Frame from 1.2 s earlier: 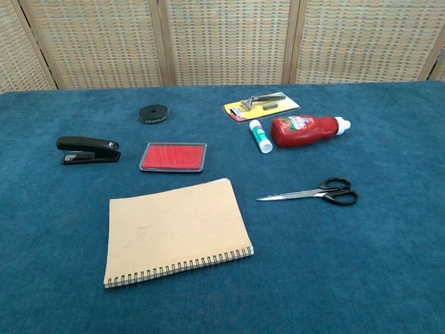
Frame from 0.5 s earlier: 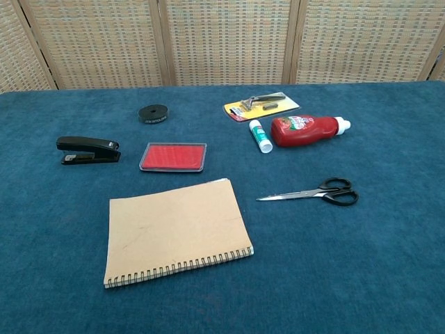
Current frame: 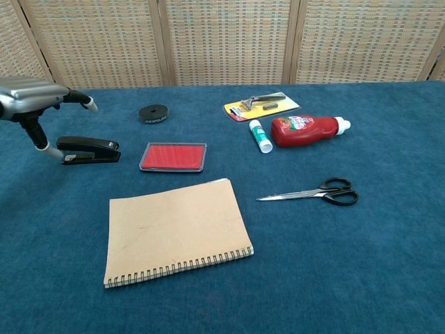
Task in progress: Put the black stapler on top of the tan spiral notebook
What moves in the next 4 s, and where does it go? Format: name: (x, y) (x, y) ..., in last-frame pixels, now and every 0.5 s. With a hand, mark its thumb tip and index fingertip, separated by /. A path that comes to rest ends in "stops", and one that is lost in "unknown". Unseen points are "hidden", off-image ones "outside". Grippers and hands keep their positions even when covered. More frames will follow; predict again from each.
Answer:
black stapler: (89, 150) (89, 150) (91, 148) (97, 143) (110, 150) (138, 200) (163, 217) stops
silver five-fingered robot hand: (61, 155)/(95, 111) (86, 161)/(106, 132) (100, 161)/(110, 141) (108, 160)/(117, 144) (116, 175)/(131, 160) (134, 226)/(164, 212) (149, 234)/(209, 205) (133, 191)/(220, 125) outside

